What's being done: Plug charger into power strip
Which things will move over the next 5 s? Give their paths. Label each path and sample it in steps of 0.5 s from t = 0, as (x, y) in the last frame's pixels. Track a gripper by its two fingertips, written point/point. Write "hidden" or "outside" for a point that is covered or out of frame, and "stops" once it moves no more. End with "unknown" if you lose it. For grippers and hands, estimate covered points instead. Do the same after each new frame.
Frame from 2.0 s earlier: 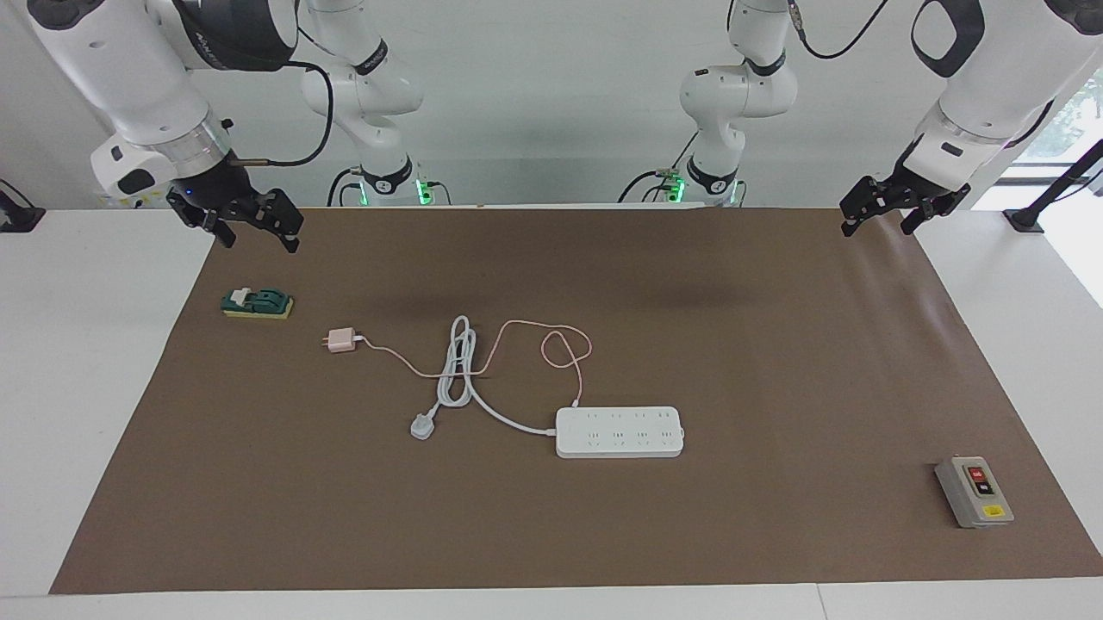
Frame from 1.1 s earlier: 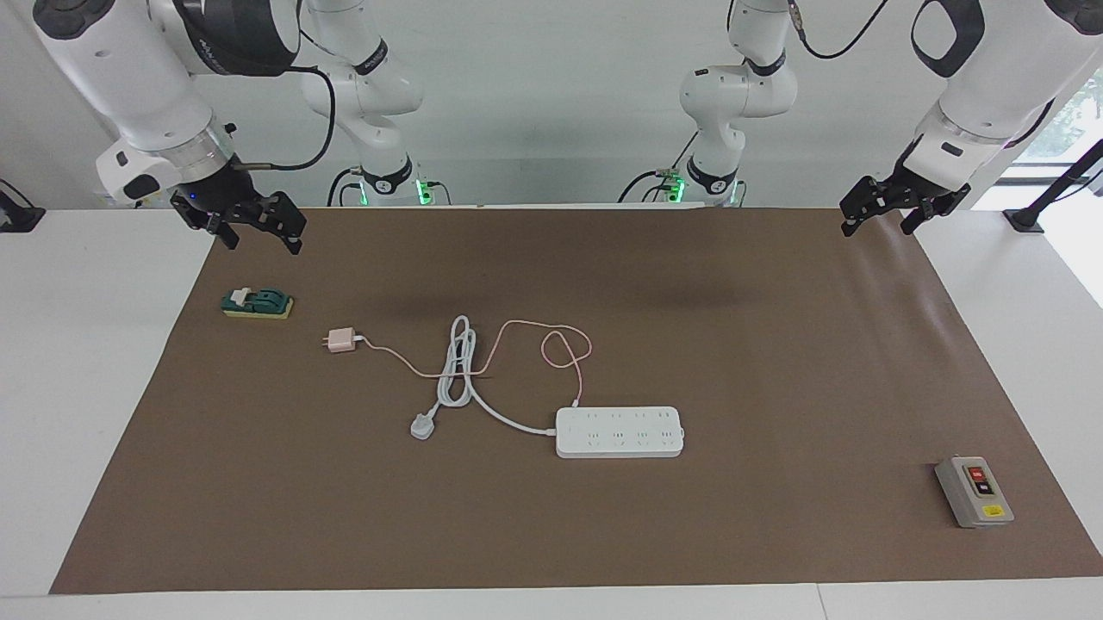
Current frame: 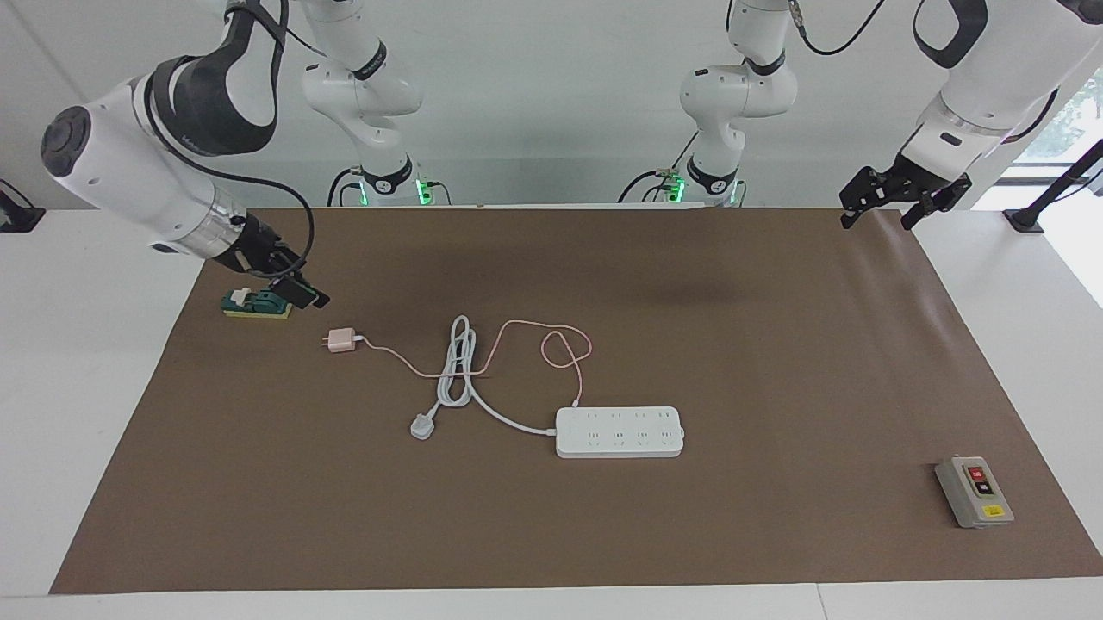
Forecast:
robot's left gripper: (846, 223)/(901, 224) (774, 227)/(815, 244) (740, 251)/(758, 278) (693, 263)/(690, 294) (641, 276)/(631, 306) (634, 286)/(627, 317) (629, 294)/(624, 324) stops
robot's right gripper: (302, 268)/(323, 303) (309, 304)/(323, 343) (314, 333)/(327, 374) (326, 333)/(333, 376) (316, 328)/(320, 370) (328, 325)/(333, 367) (337, 323)/(340, 364) stops

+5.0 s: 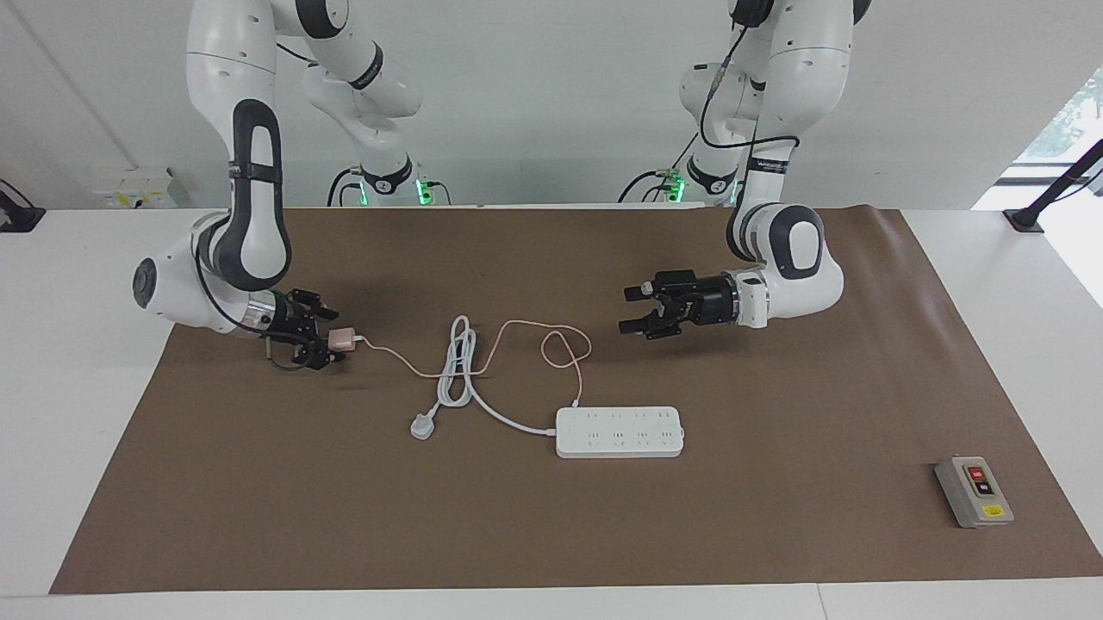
pink charger with cable: (341, 339) (341, 339) (345, 332) (346, 327) (384, 306) (464, 300) (551, 302) (584, 312) stops
robot's left gripper: (630, 297)/(623, 328) (630, 297)/(624, 328) (631, 297)/(624, 328) (635, 299)/(629, 330) (635, 298)/(629, 329) (635, 300)/(629, 331) (629, 299)/(624, 330) (615, 294)/(610, 327) (615, 297)/(611, 330) (610, 297)/(607, 331) (598, 291)/(596, 327)
robot's right gripper: (336, 319)/(343, 357) (333, 318)/(338, 356) (339, 328)/(342, 347) (337, 325)/(341, 343) (377, 302)/(380, 321) (450, 294)/(456, 313) (543, 293)/(550, 313) (572, 308)/(578, 328) stops

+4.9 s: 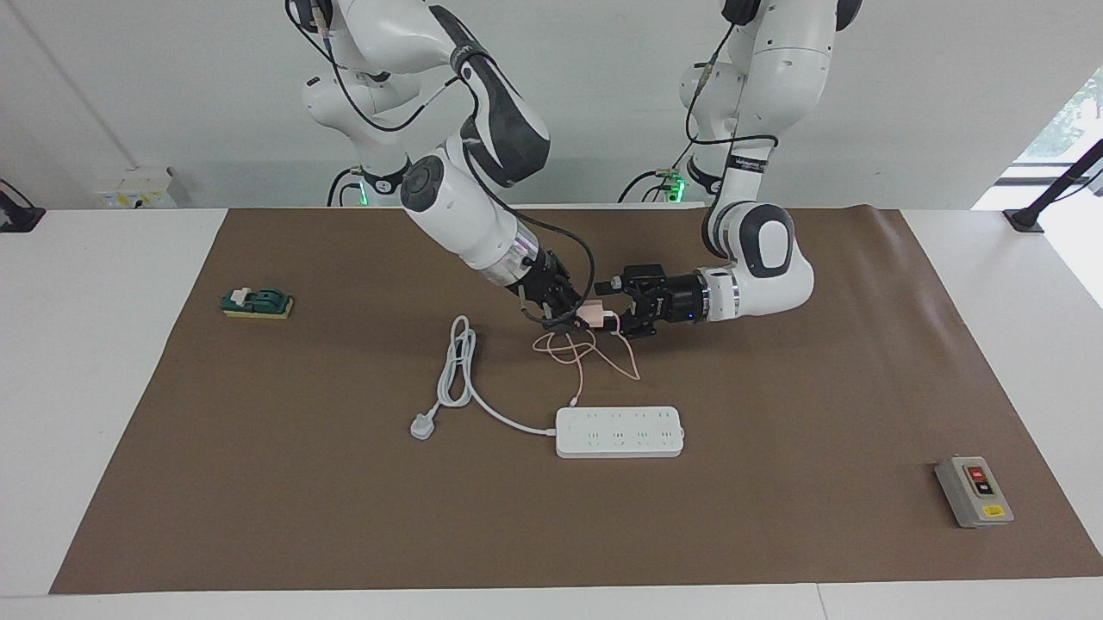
pink charger with cable: (591, 315) (591, 315) (591, 315) (591, 315) (596, 316) (613, 332) (665, 352) (748, 337) (789, 331) (827, 334) (825, 337)
robot's left gripper: (600, 292)/(598, 328) (596, 291)/(593, 327) (597, 296)/(595, 329) (594, 311)/(594, 326) (596, 313)/(596, 325) (616, 330)/(618, 342) (666, 353)/(672, 363) (748, 341)/(757, 346) (786, 334)/(797, 336) (828, 337)/(841, 338) (815, 340)/(828, 338)
robot's right gripper: (580, 306)/(583, 327) (580, 306)/(583, 328) (580, 306)/(583, 328) (580, 306)/(583, 328) (582, 306)/(586, 328) (574, 295)/(580, 338) (504, 292)/(528, 327) (358, 308)/(401, 329) (263, 303)/(315, 314) (253, 287)/(309, 296) (247, 268)/(306, 276)

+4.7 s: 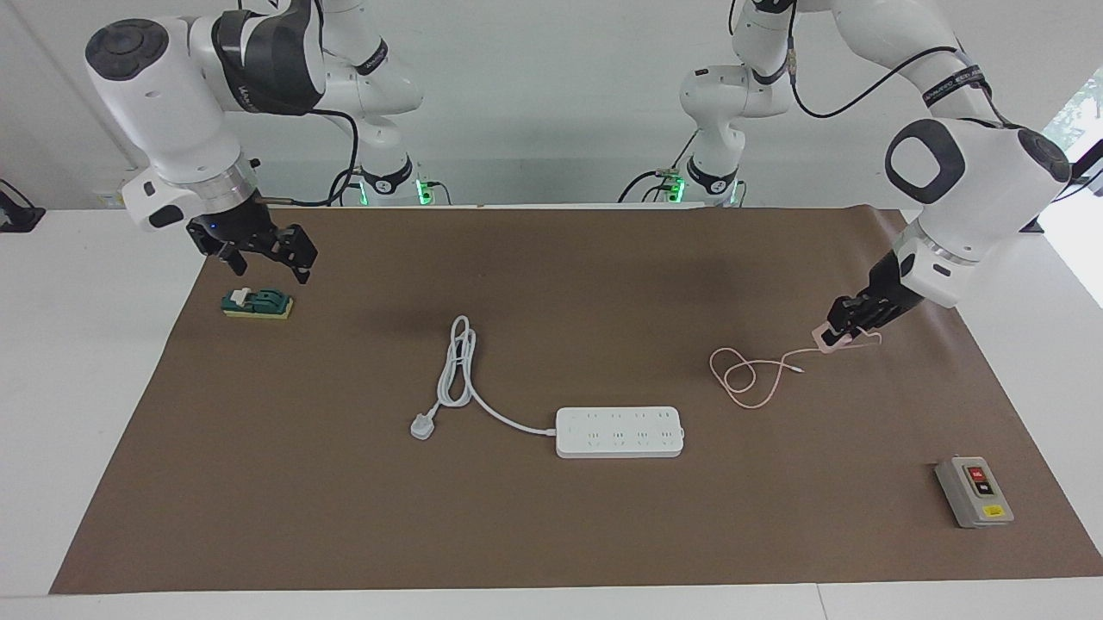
pink charger with cable: (829, 338) (822, 336) (813, 334) (799, 334) (788, 335) (759, 342) (721, 365) (703, 392) (684, 397) (671, 395) (668, 397)
robot's left gripper: (829, 340)/(843, 338) (814, 340)/(827, 337) (818, 339)/(830, 334) (800, 341)/(809, 333) (799, 343)/(802, 330) (770, 346)/(769, 332) (725, 376)/(723, 360) (715, 401)/(711, 384) (695, 406)/(692, 389) (675, 402)/(673, 386) (677, 405)/(675, 389)
robot's right gripper: (245, 271)/(303, 279) (250, 269)/(308, 275) (251, 269)/(310, 275) (254, 262)/(313, 268) (253, 254)/(312, 260) (257, 255)/(317, 260) (262, 249)/(323, 253) (246, 246)/(306, 252) stops

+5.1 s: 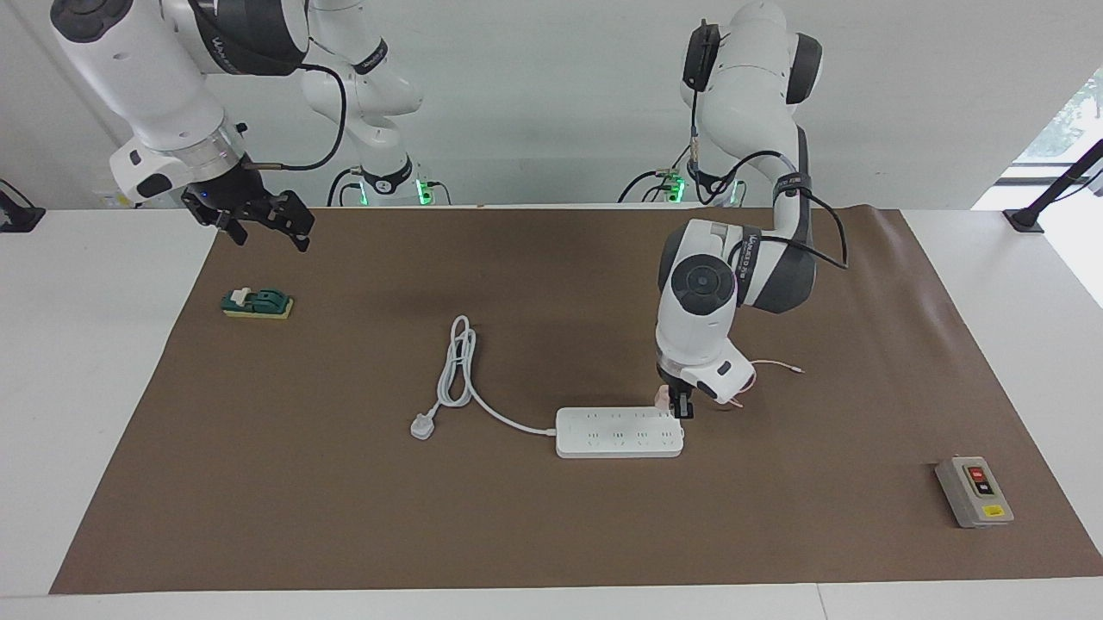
robot's left gripper: (677, 406)/(675, 390) (679, 415)/(677, 399) (677, 416)/(675, 400) (676, 415)/(674, 400) (674, 415)/(673, 400) (672, 417)/(671, 402) (673, 418)/(672, 401) (714, 422)/(705, 374) (764, 371)/(765, 324) (809, 306)/(841, 271) (857, 245)/(906, 228)

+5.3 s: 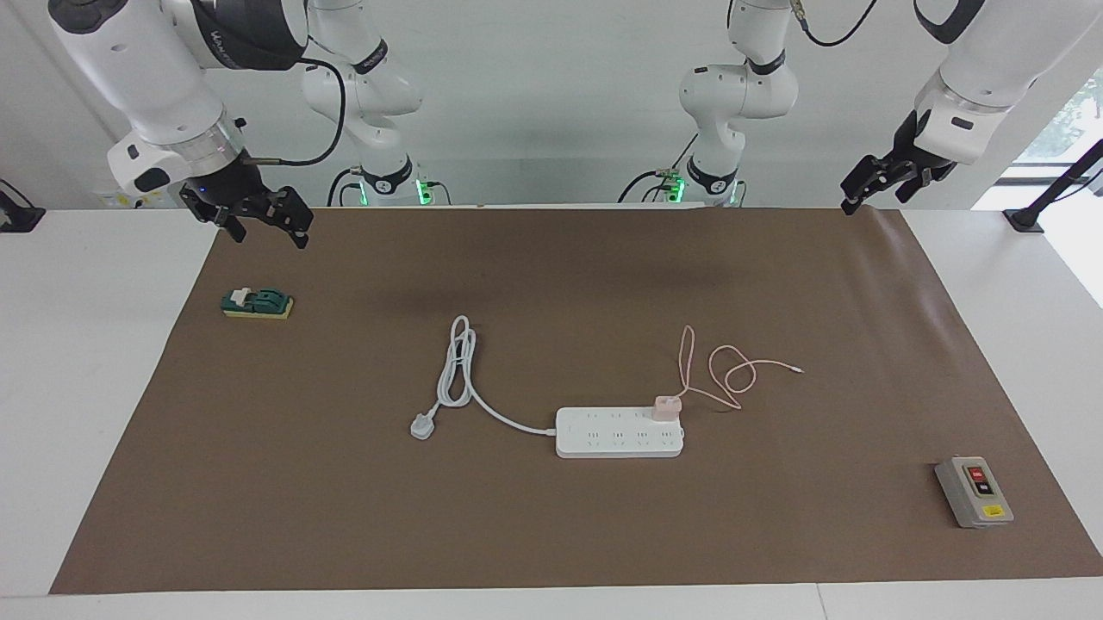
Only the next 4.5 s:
robot's left gripper: (850, 210)/(900, 198) (846, 207)/(896, 196) (848, 211)/(902, 206) (846, 215)/(900, 210) (852, 221)/(906, 214) (849, 226)/(903, 219) (846, 227)/(903, 227) (830, 231)/(887, 234) (827, 223)/(883, 225) (828, 222)/(884, 224)

